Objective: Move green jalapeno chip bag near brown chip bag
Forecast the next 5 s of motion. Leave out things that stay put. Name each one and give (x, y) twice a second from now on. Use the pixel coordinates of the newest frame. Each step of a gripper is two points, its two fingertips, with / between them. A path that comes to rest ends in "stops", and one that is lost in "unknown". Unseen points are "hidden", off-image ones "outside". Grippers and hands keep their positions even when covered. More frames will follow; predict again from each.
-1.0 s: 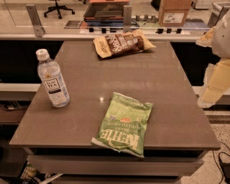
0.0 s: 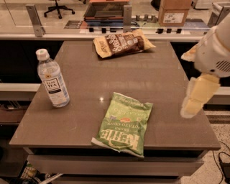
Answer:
green jalapeno chip bag: (124, 124) (124, 124) (124, 124) (124, 125) (123, 127) (122, 128) (120, 125) (120, 125) (119, 125) (125, 115) (136, 96)
robot gripper: (182, 57)/(185, 115) (165, 74)/(164, 126) (157, 87)/(153, 138) (149, 96)/(145, 152) (134, 103)/(131, 155) (121, 108)/(120, 150) (119, 113)/(118, 142) (119, 114)/(117, 140) (119, 115)/(116, 139) (127, 104)/(123, 124) (139, 83)/(134, 102)

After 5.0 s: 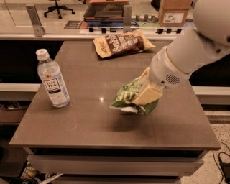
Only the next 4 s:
green jalapeno chip bag: (136, 96) (145, 70) (154, 45) (157, 37) (158, 36) (156, 40) (153, 43) (153, 47) (153, 55)
robot gripper: (139, 83)/(134, 102) (148, 57)/(142, 76) (156, 32)/(151, 50) (159, 26)/(154, 42) (161, 26)/(157, 41) (160, 29)/(154, 44) (158, 33)/(152, 47) (156, 35)/(150, 49) (152, 38)/(149, 51)

